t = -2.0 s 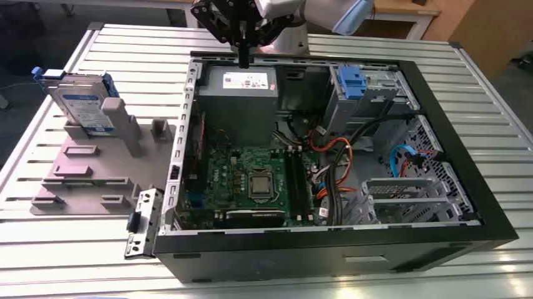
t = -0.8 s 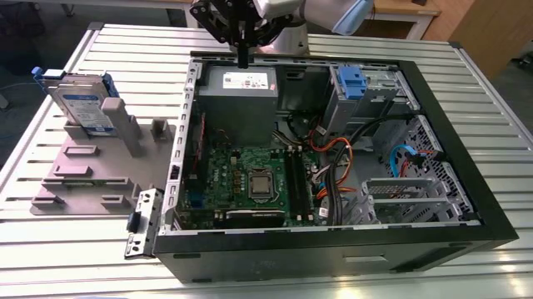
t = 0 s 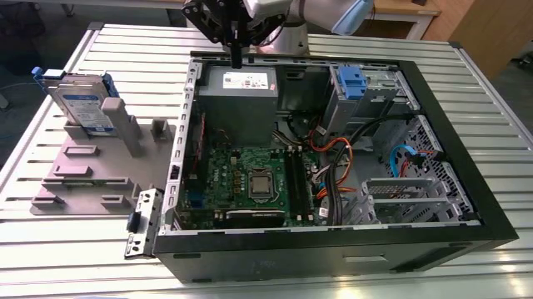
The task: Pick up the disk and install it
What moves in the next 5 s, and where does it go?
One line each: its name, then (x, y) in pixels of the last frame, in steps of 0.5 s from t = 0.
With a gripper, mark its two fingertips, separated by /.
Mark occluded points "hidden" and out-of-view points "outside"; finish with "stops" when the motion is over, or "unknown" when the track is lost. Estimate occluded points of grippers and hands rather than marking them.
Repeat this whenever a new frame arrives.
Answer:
robot gripper: (234, 68)/(239, 68) (229, 68)/(234, 68) (228, 68)/(233, 68) (227, 68)/(232, 68) (224, 68)/(229, 68) (222, 67)/(227, 67) (220, 67)/(225, 67) (218, 67)/(223, 67) (212, 67)/(217, 67) (207, 67)/(212, 67) (201, 67)/(206, 67)

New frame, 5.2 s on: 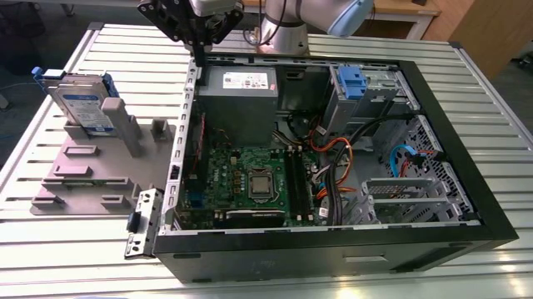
robot gripper: (198, 66)/(203, 66) (195, 66)/(200, 66) (189, 66)/(194, 66) (186, 66)/(191, 66) (183, 66)/(188, 66) (182, 66)/(187, 66) (181, 66)/(186, 66) (178, 65)/(183, 65) (176, 64)/(181, 64) (173, 64)/(178, 64) (170, 63)/(175, 63)

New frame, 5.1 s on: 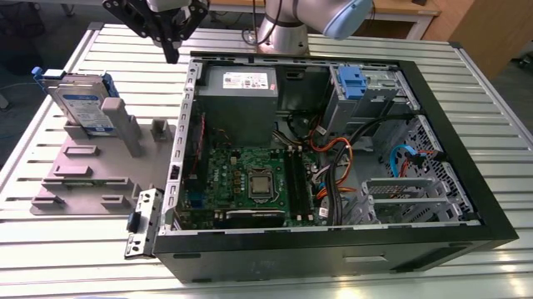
robot gripper: (170, 63)/(175, 63) (166, 63)/(171, 63) (162, 63)/(168, 63) (159, 62)/(164, 62) (156, 62)/(161, 62) stops

